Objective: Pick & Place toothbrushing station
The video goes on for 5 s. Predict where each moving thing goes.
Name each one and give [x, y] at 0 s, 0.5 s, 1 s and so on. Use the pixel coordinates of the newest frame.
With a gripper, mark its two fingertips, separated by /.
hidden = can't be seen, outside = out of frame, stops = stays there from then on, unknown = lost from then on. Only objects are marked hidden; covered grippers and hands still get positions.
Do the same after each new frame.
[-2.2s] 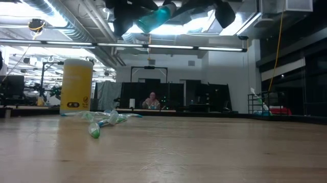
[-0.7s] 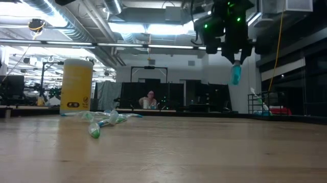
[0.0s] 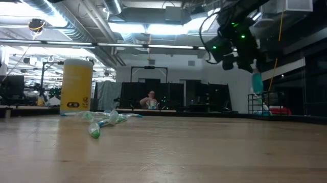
small blue mouthwash bottle: [257, 81] [264, 73] [267, 72] [268, 77] [268, 81] [269, 83] [272, 83] [270, 89] stops
robot's left gripper: outside outside outside outside outside outside outside outside outside outside [70, 3]/outside
robot's right gripper: [254, 72]/[259, 71] [263, 59]/[268, 59] [265, 64]/[270, 63] [267, 70]/[272, 70] [264, 73]/[270, 73] [267, 72]/[272, 72] [270, 72]/[276, 71] [267, 78]/[272, 78] [258, 78]/[271, 78] [248, 63]/[259, 64] [214, 50]/[226, 49]

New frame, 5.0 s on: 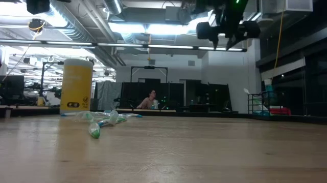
blue and white toothbrush: hidden hidden hidden hidden hidden hidden [313, 129] [282, 133] [274, 133] stops
robot's left gripper: [70, 3]/outside [72, 4]/outside outside outside outside outside outside outside outside outside outside
robot's right gripper: [214, 50]/[226, 49] [308, 57]/outside outside outside outside outside [324, 131]/outside [229, 95]/[240, 105] [176, 44]/[184, 52] outside outside

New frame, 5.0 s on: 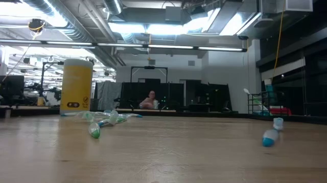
blue and white toothbrush: [273, 133] [270, 133] [268, 133] [268, 133] [268, 133] [264, 132] [272, 133] [256, 124] [238, 103] [246, 88] [260, 81]
robot's right gripper: outside [186, 47]/[192, 49] [253, 71]/[264, 69] [242, 93]/[252, 92] [271, 109]/[284, 108] [271, 123]/[284, 122] [267, 130]/[279, 130] [256, 127]/[258, 127] [232, 86]/[233, 86] [237, 71]/[238, 71] [258, 55]/[259, 55]

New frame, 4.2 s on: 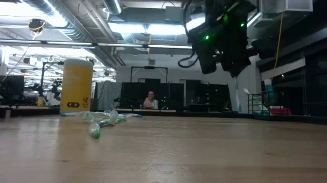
blue and white toothbrush: [238, 93] [252, 85] [265, 77] [276, 74] [282, 76] [282, 86] [282, 93] stops
robot's left gripper: outside outside outside outside outside outside outside outside outside [46, 38]/[48, 31] [87, 88]/[98, 79]
robot's right gripper: [233, 77]/[234, 76] [248, 67]/[249, 67] [263, 50]/[264, 50] [276, 54]/[277, 53] [281, 53]/[282, 53] [284, 61]/[285, 61] [279, 66]/[289, 64] [238, 56]/[246, 59] [173, 50]/[179, 60] [186, 37]/[192, 43] [208, 18]/[213, 24]

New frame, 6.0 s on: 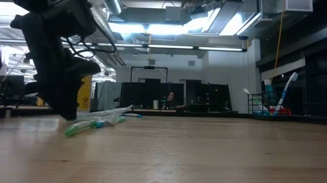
pale green wrapped toothbrush: [95, 115] [104, 60] [123, 24] [135, 14] [143, 9] [144, 5] [146, 5] [146, 5] [172, 24] [201, 43] [235, 54]
robot's left gripper: [74, 118]/[76, 118] [96, 45]/[96, 45] outside outside outside outside outside outside outside outside outside
robot's right gripper: outside/[215, 0] outside outside outside outside outside outside outside [172, 6]/[172, 6] [196, 33]/[196, 33] [237, 42]/[237, 42]

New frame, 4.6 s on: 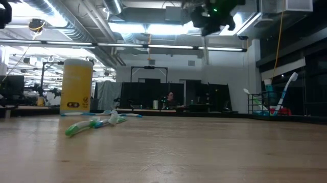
pale green wrapped toothbrush: [206, 46] [242, 56] [250, 62] [260, 64] [258, 74] [260, 78] [259, 88] [258, 90] stops
robot's right gripper: [202, 35]/[203, 35] [240, 44]/[240, 44] [248, 49]/[249, 49] [259, 47]/[260, 47] [257, 58]/[258, 58] [259, 61]/[260, 61] [257, 73]/[258, 73] [257, 79]/[260, 79] [241, 73]/[250, 72] [186, 59]/[191, 66] [164, 80]/[162, 80]

